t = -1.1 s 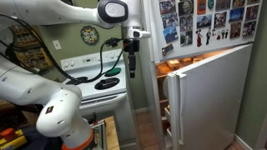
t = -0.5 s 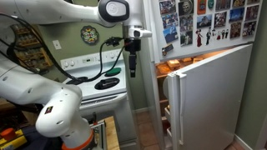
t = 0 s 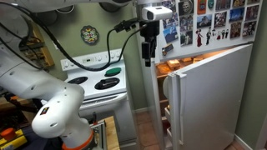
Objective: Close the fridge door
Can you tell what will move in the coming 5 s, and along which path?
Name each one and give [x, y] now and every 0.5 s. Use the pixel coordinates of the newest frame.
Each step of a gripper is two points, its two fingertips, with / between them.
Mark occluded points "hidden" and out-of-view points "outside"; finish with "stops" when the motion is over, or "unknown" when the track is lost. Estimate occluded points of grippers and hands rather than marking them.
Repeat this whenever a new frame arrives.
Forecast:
gripper: [148, 67]/[153, 59] [158, 65]/[164, 55] [161, 66]/[166, 57] [171, 71]/[174, 59] [175, 76]/[178, 64] [176, 78]/[180, 66] [177, 84]/[180, 72] [179, 86]/[182, 74] [175, 85]/[179, 74] [170, 81]/[174, 70] [170, 80]/[174, 69]

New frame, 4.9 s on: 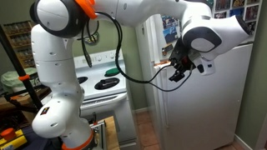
gripper: [170, 80]/[174, 69] [170, 75]/[175, 64] [169, 72]/[176, 62] [168, 72]/[177, 62] [167, 70]/[176, 62] [165, 69]/[175, 62] [167, 71]/[176, 63] [169, 76]/[175, 65] [167, 77]/[168, 63] [165, 73]/[162, 58] [164, 71]/[158, 56]

